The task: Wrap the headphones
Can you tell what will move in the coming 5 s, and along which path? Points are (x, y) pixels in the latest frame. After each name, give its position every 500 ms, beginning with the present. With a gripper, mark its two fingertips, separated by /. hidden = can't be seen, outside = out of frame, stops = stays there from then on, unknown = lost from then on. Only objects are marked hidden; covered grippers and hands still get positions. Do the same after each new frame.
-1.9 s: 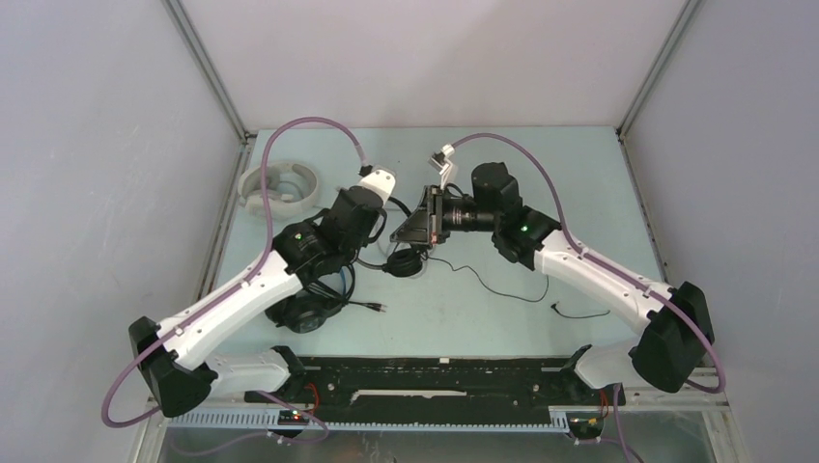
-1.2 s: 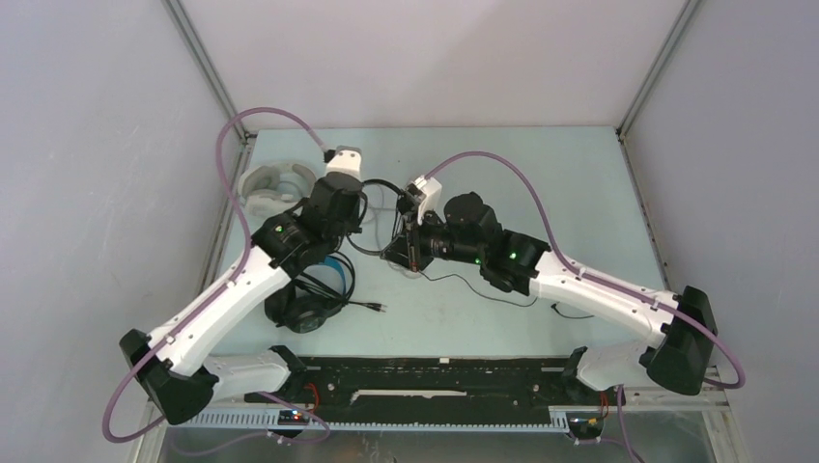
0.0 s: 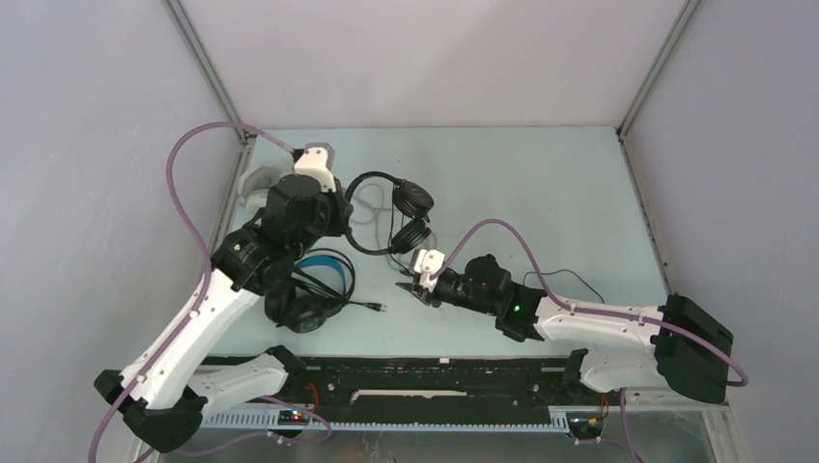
black wired headphones: (389, 214) (393, 220) (397, 237) (397, 255) (392, 271) (385, 274) (385, 272) (389, 266) (387, 255) (388, 236) (390, 218)
robot's left gripper: (351, 206)/(351, 206) (358, 210)/(358, 210) (367, 218)/(367, 218) (371, 226)/(371, 226) (371, 237)/(371, 237) (369, 232)/(369, 232) (367, 232)/(367, 232) (368, 234)/(368, 234) (363, 229)/(363, 229) (360, 213)/(360, 213) (356, 205)/(356, 205)
robot's right gripper: (396, 281)/(399, 272) (413, 279)/(413, 279) (423, 268)/(423, 268) (435, 250)/(435, 250) (432, 262)/(432, 262) (432, 271)/(432, 271) (424, 269)/(424, 269) (410, 257)/(411, 257) (392, 264)/(392, 263) (389, 267)/(390, 266) (398, 267)/(399, 266)

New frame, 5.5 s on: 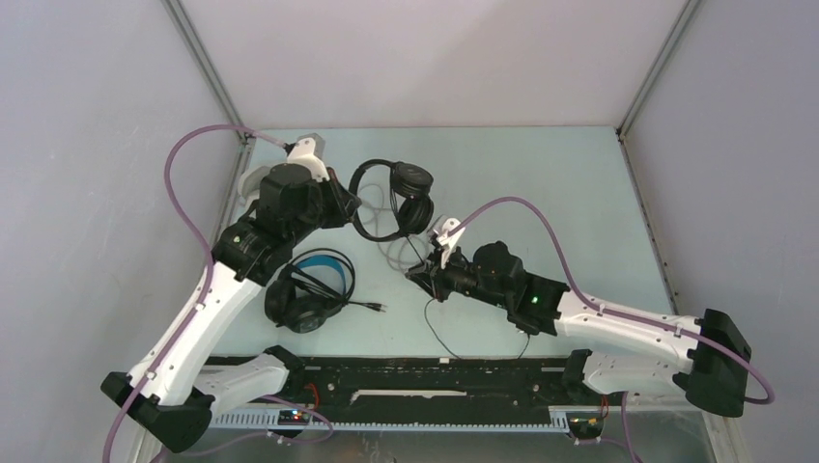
black wired headphones: (392, 201) (392, 199) (392, 205) (397, 217) (397, 228) (394, 231) (389, 258) (387, 270) (386, 269) (387, 264) (390, 247)
robot's left gripper: (359, 200)/(359, 200) (364, 198)/(364, 198) (361, 202)/(361, 202) (371, 212)/(371, 212) (368, 218)/(368, 218) (364, 219)/(364, 219) (368, 226)/(368, 226) (372, 230)/(372, 230) (372, 223)/(372, 223) (368, 223)/(368, 223) (365, 216)/(365, 216)
robot's right gripper: (406, 273)/(408, 271) (410, 280)/(411, 280) (424, 279)/(424, 279) (432, 274)/(432, 273) (437, 271)/(437, 271) (441, 269)/(441, 269) (439, 265)/(439, 265) (431, 275)/(431, 275) (429, 283)/(429, 283) (419, 266)/(419, 266) (397, 257)/(397, 257)

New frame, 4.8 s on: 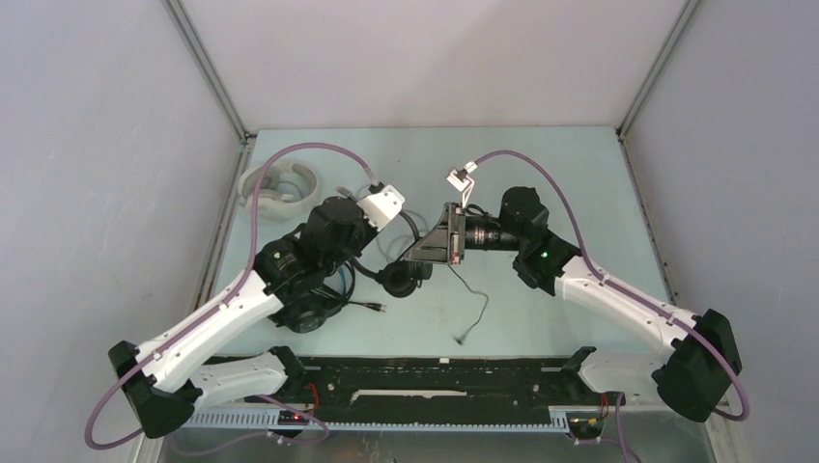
black wired headphones: (389, 253) (393, 232) (395, 214) (395, 200) (395, 198) (396, 199) (397, 200) (399, 203) (407, 201) (408, 211) (403, 224)
robot's left gripper: (366, 218)/(366, 218) (361, 210)/(361, 210) (358, 196)/(358, 196) (354, 195)/(354, 195) (357, 196)/(357, 196) (360, 196)/(360, 196) (362, 197)/(362, 197) (363, 198)/(363, 198) (377, 195)/(377, 195) (383, 193)/(383, 193) (372, 204)/(372, 204)
robot's right gripper: (404, 255)/(404, 255) (389, 263)/(390, 263) (387, 267)/(388, 266) (390, 271)/(391, 270) (388, 281)/(391, 276) (381, 295)/(388, 280) (392, 308)/(398, 287) (397, 296)/(406, 272) (410, 292)/(412, 284) (415, 285)/(415, 285) (450, 258)/(451, 257)

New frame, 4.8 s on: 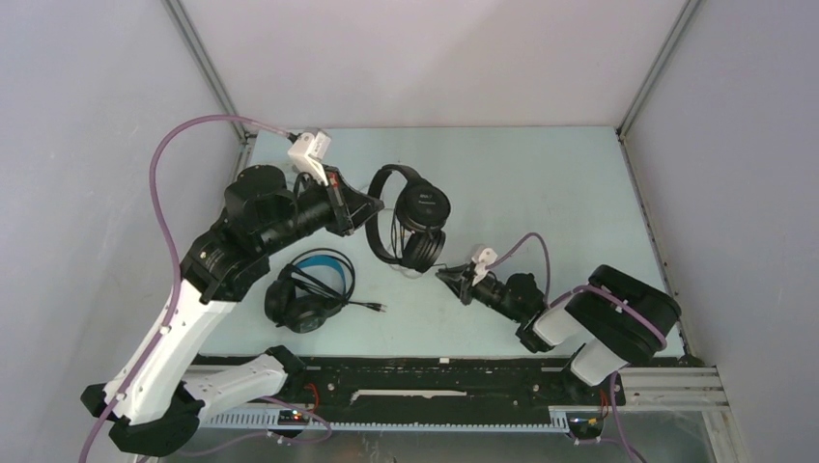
black wired headphones: (408, 219) (393, 236) (394, 264) (393, 265) (392, 265) (396, 250) (401, 230) (400, 215) (399, 211) (397, 209) (393, 206)
robot's left gripper: (382, 202)/(382, 202) (365, 208)/(365, 208) (373, 233)/(373, 233) (370, 237)/(370, 237) (368, 236)/(368, 236) (371, 232)/(371, 232) (366, 221)/(366, 221) (364, 211)/(364, 211) (363, 208)/(363, 208) (363, 208)/(363, 208) (355, 205)/(355, 205)
robot's right gripper: (437, 269)/(437, 269) (468, 242)/(469, 241) (483, 212)/(484, 212) (472, 202)/(473, 201) (446, 219)/(447, 218) (402, 266)/(402, 265) (388, 277)/(389, 277) (399, 266)/(402, 263) (417, 265)/(423, 260) (421, 267)/(430, 257) (420, 240)/(429, 233)

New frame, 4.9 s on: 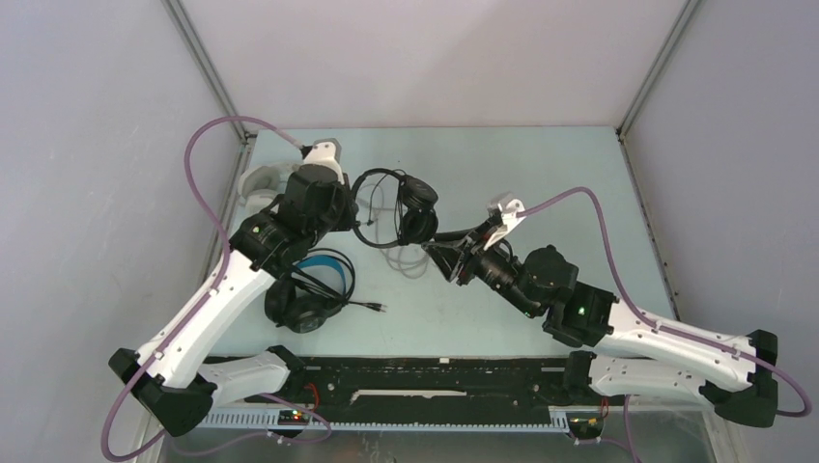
black wired headphones: (394, 207) (387, 195) (383, 189) (383, 190) (385, 193) (383, 193) (383, 200) (380, 208) stops
robot's left gripper: (356, 206)/(356, 206) (347, 192)/(347, 192) (346, 188)/(346, 188) (345, 189)/(345, 189) (345, 193)/(345, 193) (340, 193)/(340, 193) (342, 200)/(342, 200) (339, 207)/(339, 207) stops
robot's right gripper: (423, 242)/(432, 236) (373, 207)/(383, 203) (361, 183)/(372, 182) (359, 176)/(370, 176) (361, 184)/(361, 184) (361, 191)/(361, 191) (369, 210)/(369, 210) (372, 217)/(372, 217) (368, 225)/(370, 223) (372, 231)/(376, 228) (374, 230)/(377, 227)

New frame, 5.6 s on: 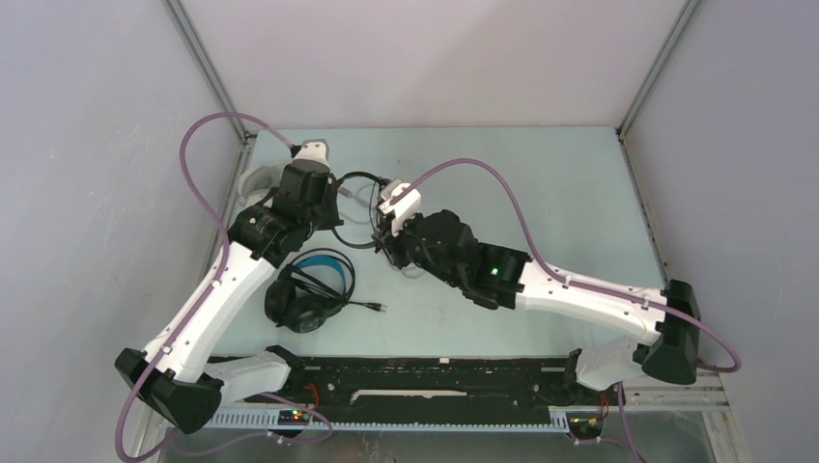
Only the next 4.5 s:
black wired headphones: (376, 211) (376, 210) (435, 206) (469, 204) (484, 208) (485, 216) stops
robot's left gripper: (333, 209)/(333, 209) (337, 207)/(337, 207) (398, 204)/(398, 204) (452, 191)/(452, 191) (454, 208)/(454, 208) (454, 214)/(457, 214) (451, 212)/(458, 212) (441, 195)/(464, 195) (338, 162)/(375, 158) (300, 186)/(332, 194)
robot's right gripper: (374, 234)/(380, 228) (392, 245)/(419, 221) (511, 251)/(537, 234) (525, 258)/(553, 244) (527, 256)/(557, 243) (522, 254)/(553, 241) (515, 253)/(548, 241) (511, 254)/(547, 246) (491, 244)/(531, 235) (480, 243)/(518, 228)

